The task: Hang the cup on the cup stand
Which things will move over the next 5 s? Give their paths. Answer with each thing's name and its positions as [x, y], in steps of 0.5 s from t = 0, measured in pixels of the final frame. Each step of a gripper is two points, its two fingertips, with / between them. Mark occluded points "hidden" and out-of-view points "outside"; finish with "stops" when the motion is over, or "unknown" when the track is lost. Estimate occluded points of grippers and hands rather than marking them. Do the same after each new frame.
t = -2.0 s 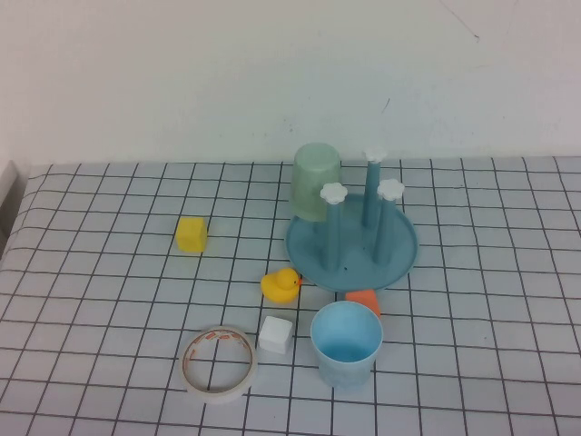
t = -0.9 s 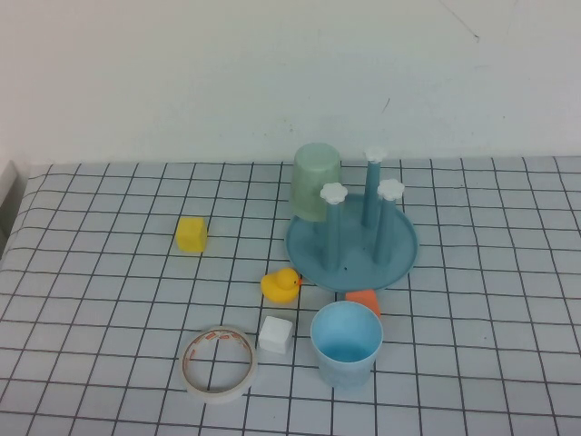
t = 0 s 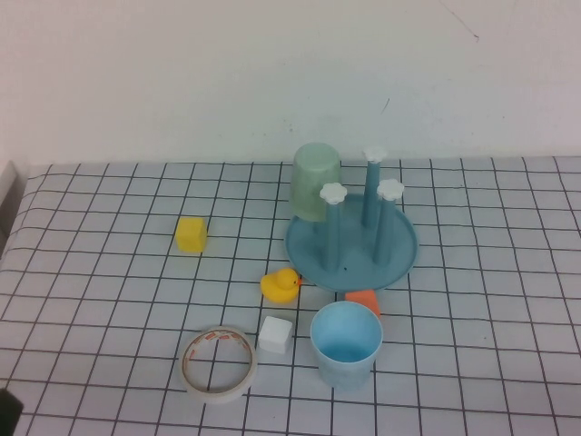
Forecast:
light blue cup: [346, 344] [346, 344] [346, 344] [346, 344] [347, 345] [348, 345] [338, 275] [286, 280] [264, 212] [281, 170] [290, 171]
robot's left gripper: outside [77, 307]/[77, 307] [191, 289]/[191, 289] [301, 297]/[305, 300] [304, 309]/[346, 333] [323, 337]/[331, 341] [316, 266]/[317, 267] [246, 233]/[248, 234] [259, 179]/[261, 180] [249, 118]/[250, 120] [265, 128]/[267, 129]
robot's right gripper: outside outside outside outside outside outside outside outside outside outside [577, 245]/[564, 299]

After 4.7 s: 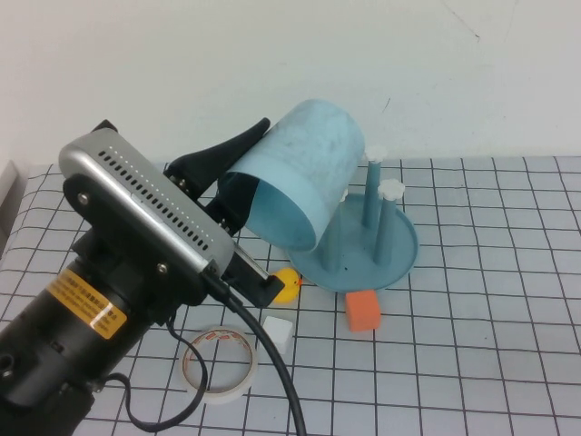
light blue cup: [293, 174] [288, 169] [267, 158] [263, 158] [261, 145] [268, 120] [275, 95] [399, 57] [381, 98] [379, 114] [376, 129]
robot's left gripper: [265, 128]/[267, 129] [258, 124]/[260, 126] [239, 117]/[241, 118] [231, 117]/[233, 118] [229, 116]/[230, 117] [219, 111]/[245, 126] [188, 124]/[245, 161] [132, 291]/[133, 292] [47, 342]/[48, 342] [42, 348]/[42, 348] [43, 364]/[43, 364]
robot's right gripper: outside [533, 170]/[524, 229] [350, 105]/[368, 161] [252, 87]/[279, 143] [250, 89]/[276, 143] [243, 97]/[271, 144] [263, 28]/[301, 54] [365, 32]/[422, 11] [349, 79]/[397, 58] [350, 110]/[394, 91] [341, 118]/[382, 101]

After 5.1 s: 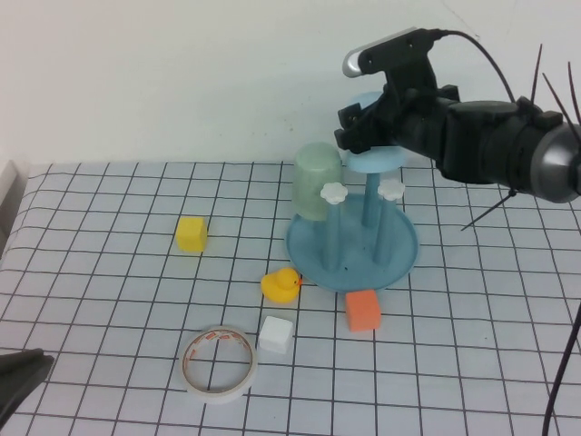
light blue cup: [376, 133] [374, 181] stops
robot's left gripper: [41, 364]/[41, 364] [34, 392]/[34, 392] outside outside stops
robot's right gripper: [345, 118]/[389, 100] [360, 79]/[411, 63] [480, 43]/[480, 43] outside outside outside outside outside outside outside outside

